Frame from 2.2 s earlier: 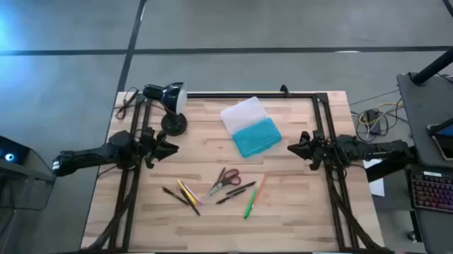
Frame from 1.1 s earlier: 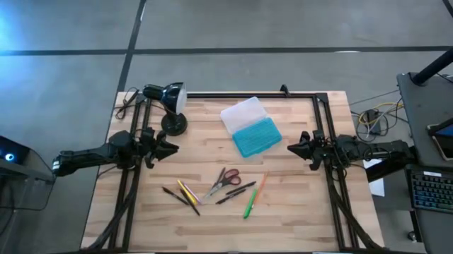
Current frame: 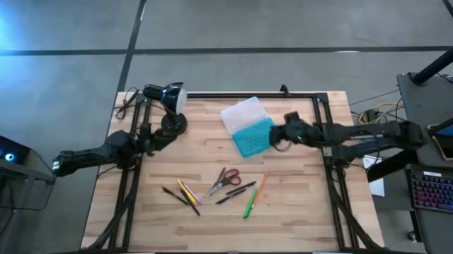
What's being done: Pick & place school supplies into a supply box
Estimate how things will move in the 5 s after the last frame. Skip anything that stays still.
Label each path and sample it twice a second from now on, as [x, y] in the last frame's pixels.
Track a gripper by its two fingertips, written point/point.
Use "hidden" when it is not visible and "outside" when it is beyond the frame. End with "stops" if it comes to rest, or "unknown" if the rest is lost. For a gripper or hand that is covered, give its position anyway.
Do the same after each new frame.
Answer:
robot's left gripper: [179, 137]/[178, 138] [175, 123]/[174, 122] [182, 136]/[184, 136] [195, 132]/[197, 132] [217, 130]/[218, 130] [228, 131]/[229, 132] [227, 132]/[228, 133] [228, 132]/[230, 133] [228, 133]/[230, 135] [225, 137]/[226, 138] [223, 143]/[224, 144]
robot's right gripper: [271, 127]/[271, 127] [272, 119]/[272, 119] [276, 107]/[279, 107] [272, 106]/[275, 106] [268, 113]/[270, 113] [267, 115]/[269, 115] [264, 111]/[266, 111] [252, 112]/[253, 112] [243, 119]/[244, 119] [257, 123]/[259, 122] [277, 161]/[279, 159]

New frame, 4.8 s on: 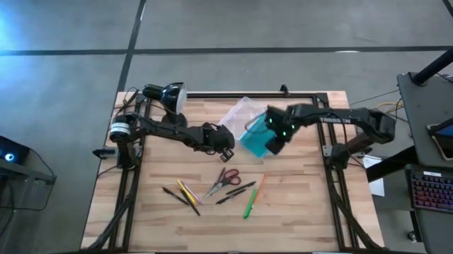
orange pencil: [260, 190] [260, 190] [260, 190] [260, 190] [259, 190] hidden hidden [246, 197] stops
green marker: [251, 203] [251, 203] [251, 203] [251, 203] [251, 203] hidden hidden [226, 190] stops
black pen: [231, 196] [231, 196] [231, 196] [231, 196] [231, 196] hidden hidden [226, 188] stops
robot's left gripper: [222, 140]/[223, 142] [225, 147]/[226, 149] [226, 159]/[227, 160] [231, 169]/[233, 171] [220, 183]/[222, 184] [199, 188]/[201, 188] [193, 193]/[195, 194] [196, 190]/[198, 191] [214, 189]/[215, 191] [229, 188]/[230, 190] [230, 195]/[230, 195]
robot's right gripper: [275, 148]/[277, 146] [283, 178]/[282, 173] [277, 181]/[275, 175] [282, 180]/[281, 177] [273, 198]/[272, 197] [258, 210]/[258, 210] [229, 199]/[229, 198] [235, 188]/[235, 187] [270, 196]/[271, 196] [265, 197]/[265, 197] [264, 197]/[265, 197]

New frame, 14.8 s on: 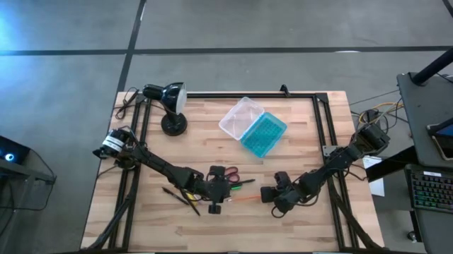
orange pencil: [245, 199] [245, 199] [245, 199] [245, 199] [245, 199] [245, 199] [245, 197] [244, 187] [237, 151] [236, 126] [238, 121]
robot's left gripper: [231, 190]/[231, 196] [235, 190]/[235, 196] [230, 195]/[229, 200] [230, 198]/[230, 204] [229, 198]/[229, 203] [232, 197]/[232, 202] [232, 199]/[232, 200] [233, 193]/[233, 194] [231, 156]/[231, 156] [225, 126]/[226, 126] [228, 128]/[228, 128]
robot's right gripper: [268, 195]/[268, 195] [268, 195]/[268, 195] [268, 195]/[268, 195] [268, 195]/[268, 195] [268, 195]/[269, 195] [268, 195]/[269, 195] [268, 195]/[269, 195] [269, 182]/[270, 182] [283, 156]/[284, 156] [285, 156]/[286, 156] [287, 154]/[287, 154]

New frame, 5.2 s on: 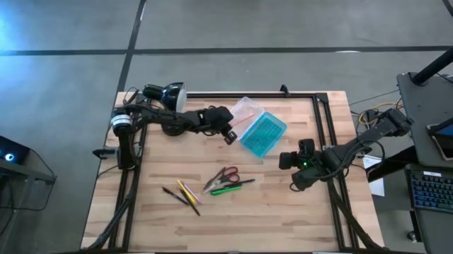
red-handled scissors: [224, 179] [224, 179] [224, 179] [224, 179] [224, 179] [223, 179] [221, 179] [220, 179] [220, 178] [221, 175] [225, 163]
dark grey pen: [215, 178] [215, 178] [215, 178] [215, 178] [215, 178] [214, 179] [212, 180] [212, 180] hidden hidden [203, 165]
robot's left gripper: [231, 126]/[232, 127] [229, 125]/[231, 127] [229, 163]/[229, 167] [231, 172]/[232, 176] [236, 172]/[237, 176] [232, 172]/[234, 176] [230, 163]/[232, 167] [226, 166]/[228, 170] [224, 166]/[226, 169] [227, 171]/[227, 171] [232, 165]/[232, 165]

